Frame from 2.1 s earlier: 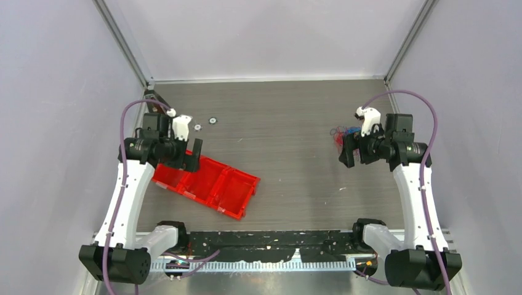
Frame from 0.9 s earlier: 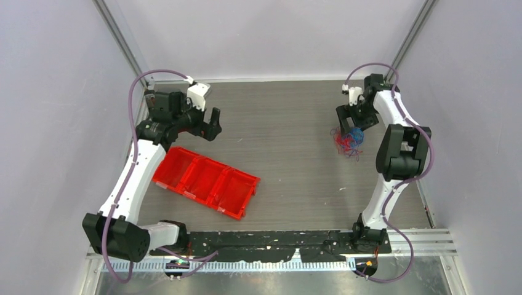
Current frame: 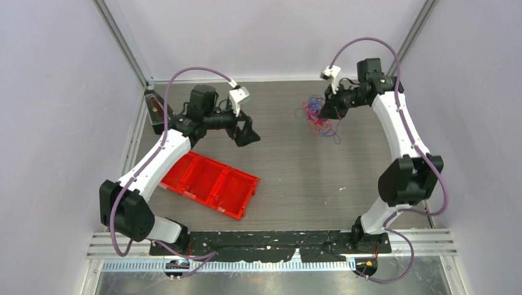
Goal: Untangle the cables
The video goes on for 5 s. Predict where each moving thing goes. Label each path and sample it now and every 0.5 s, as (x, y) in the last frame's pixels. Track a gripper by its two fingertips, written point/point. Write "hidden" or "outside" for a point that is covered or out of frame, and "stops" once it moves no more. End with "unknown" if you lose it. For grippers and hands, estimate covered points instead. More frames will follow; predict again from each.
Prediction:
tangle of red, blue and purple cables: (318, 117) (296, 135) (270, 119) (265, 125) (273, 128) (279, 119) (281, 94) (282, 76) (286, 77) (291, 73) (307, 65)
purple cable: (327, 130) (309, 150) (329, 145) (261, 142) (262, 150) (268, 142) (267, 126) (269, 115) (279, 109) (284, 116) (274, 131)
red cable: (317, 119) (295, 139) (273, 121) (266, 129) (274, 131) (279, 123) (281, 99) (283, 81) (287, 81) (292, 79) (307, 71)
blue cable: (318, 111) (291, 129) (271, 117) (267, 124) (276, 125) (281, 115) (283, 91) (286, 73) (289, 74) (293, 70) (310, 63)
robot's left gripper: (250, 120)/(261, 138) (291, 133)/(292, 141) (259, 122)/(259, 123) (249, 129)/(249, 131) (263, 124)/(264, 126) (275, 127)/(274, 130) (246, 114)/(257, 136) (267, 114)/(276, 128) (280, 110)/(285, 117) (280, 113)/(281, 113) (272, 127)/(272, 128)
robot's right gripper: (318, 116)/(319, 116) (291, 135)/(291, 134) (322, 114)/(323, 113) (338, 110)/(345, 101) (286, 131)/(293, 112) (274, 122)/(275, 118) (280, 95)/(281, 95) (284, 78)/(285, 78) (287, 80)/(287, 80) (292, 75)/(292, 75) (312, 67)/(313, 67)

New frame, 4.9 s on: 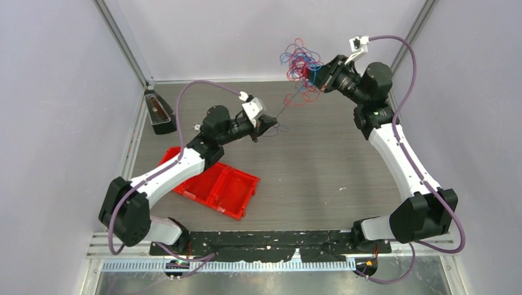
tangle of red, blue and purple cables: (303, 68) (329, 54) (325, 76) (326, 80) (326, 84) (325, 88) (325, 91) (325, 94) (318, 103) (297, 125) (287, 138)
purple cable: (278, 125) (255, 155) (217, 137) (179, 172) (177, 165) (176, 157) (176, 160) (174, 174) (174, 174) (175, 174) hidden
red cable: (303, 73) (328, 58) (325, 81) (325, 85) (325, 88) (324, 92) (324, 95) (324, 98) (317, 107) (297, 129) (287, 142)
blue cable: (305, 65) (332, 51) (329, 74) (329, 78) (328, 82) (328, 87) (328, 90) (328, 93) (321, 102) (299, 123) (291, 135)
robot's left gripper: (276, 120)/(276, 120) (253, 148)/(253, 149) (217, 131)/(218, 132) (182, 161)/(182, 162) (172, 165)/(173, 165) (175, 142)/(176, 142) (177, 150)/(177, 151) (170, 173)/(170, 173) (158, 153)/(174, 160) (211, 133)/(222, 151) (269, 133)/(273, 151)
robot's right gripper: (304, 71)/(305, 71) (330, 57)/(331, 58) (329, 79)/(330, 79) (328, 83)/(329, 83) (326, 89)/(327, 89) (327, 92)/(328, 91) (327, 93)/(328, 93) (327, 96)/(328, 96) (325, 101)/(326, 100) (301, 122)/(302, 121) (286, 140)/(286, 138)

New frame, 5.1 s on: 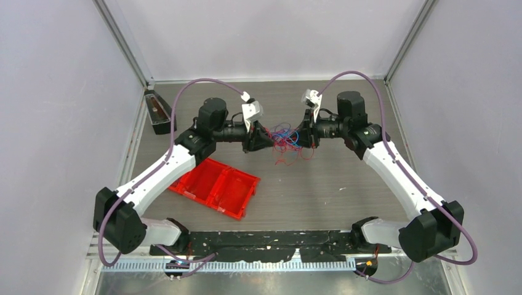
tangle of red, blue and purple cables: (286, 140) (280, 126) (286, 121) (291, 126) (294, 146) (297, 152) (297, 152) (296, 152) (295, 152) (294, 151) (290, 149)
red cable: (285, 144) (272, 129) (276, 126) (281, 129) (285, 147) (286, 152) (286, 152) (285, 151) (284, 151) (284, 149) (285, 136)
blue cable: (290, 137) (295, 126) (310, 117) (316, 124) (319, 146) (321, 156) (323, 157) (323, 157) (322, 157) (321, 156) (315, 156)
robot's left gripper: (274, 138)/(275, 142) (242, 121)/(242, 121) (232, 122)/(232, 123) (238, 123)/(238, 123) (239, 129)/(249, 133) (267, 140)/(268, 153) (293, 143)/(294, 155) (293, 143)/(297, 148) (297, 151)/(298, 152) (296, 141)/(297, 141) (295, 113)/(295, 114)
robot's right gripper: (286, 140)/(287, 139) (311, 128)/(312, 127) (349, 114)/(349, 113) (357, 117)/(358, 117) (331, 139)/(340, 137) (315, 147)/(324, 139) (311, 152)/(320, 149) (320, 147)/(328, 145) (322, 146)/(331, 145) (314, 139)/(327, 136) (287, 120)/(298, 112)

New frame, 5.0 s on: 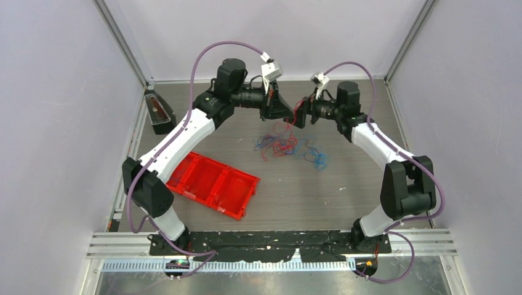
red cable: (285, 135) (280, 121) (273, 106) (260, 86) (245, 59) (227, 51) (207, 114) (204, 131) (204, 145) (205, 159) (202, 176)
robot's left gripper: (295, 113)/(295, 113) (276, 65)/(276, 65) (270, 70)/(270, 71) (268, 65)/(268, 66) (241, 25)/(242, 25) (212, 0)/(213, 1) (198, 86)/(199, 86) (189, 127)/(190, 127) (199, 172)/(199, 172) (201, 178)/(201, 178) (194, 158)/(205, 171)
robot's right gripper: (284, 119)/(294, 110) (276, 138)/(284, 134) (285, 132)/(296, 120) (260, 135)/(268, 118) (261, 132)/(262, 131) (273, 138)/(274, 137) (278, 140)/(278, 139) (280, 141)/(280, 140) (280, 142)/(281, 141) stops

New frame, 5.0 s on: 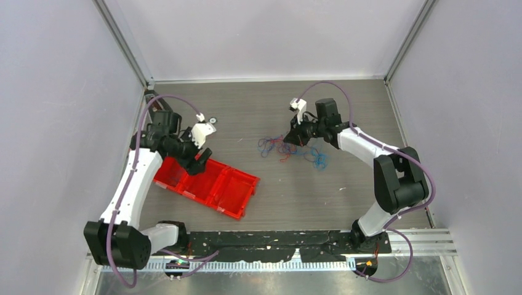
blue cable: (314, 156) (315, 157) (315, 157) (313, 155) (310, 153) (300, 146) (279, 139) (284, 135) (276, 126) (260, 103) (230, 81)
robot's left gripper: (195, 156)/(205, 170) (231, 132)/(240, 144) (256, 136)/(265, 141) (258, 132)/(267, 138) (257, 131)/(267, 138) (262, 113)/(271, 125) (281, 90)/(286, 104) (283, 101)/(283, 101) (276, 84)/(276, 84) (246, 38)/(246, 38) outside/(195, 0)
robot's right gripper: (284, 140)/(285, 140) (293, 145)/(293, 144) (298, 158)/(303, 153) (313, 138)/(321, 134) (313, 139)/(314, 138) (307, 115)/(308, 115) (289, 104)/(289, 103) (282, 116)/(289, 104) (256, 121)/(261, 115) (261, 139)/(262, 137) (267, 144)/(269, 143)

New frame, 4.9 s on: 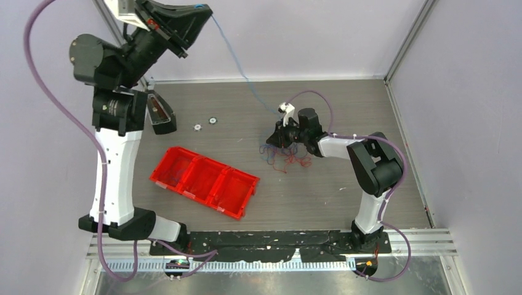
blue cable: (248, 85) (178, 72) (181, 113) (210, 135) (226, 171) (227, 177) (231, 188) (232, 194) stops
robot's left gripper: (208, 5)/(209, 6) outside (164, 35)/(165, 36) (202, 94)/(202, 94) (215, 131)/(215, 132) (224, 139)/(224, 140) (235, 171)/(235, 171) (232, 185)/(233, 186) (236, 189)/(239, 193) (230, 171)/(240, 187) (230, 130)/(244, 150)
robot's right gripper: (266, 142)/(268, 141) (270, 148)/(272, 147) (268, 146)/(276, 138) (272, 143)/(283, 132) (273, 143)/(285, 131) (275, 143)/(287, 132) (277, 141)/(289, 129) (281, 143)/(294, 132) (283, 142)/(296, 131) (283, 143)/(296, 132) (289, 152)/(302, 140)

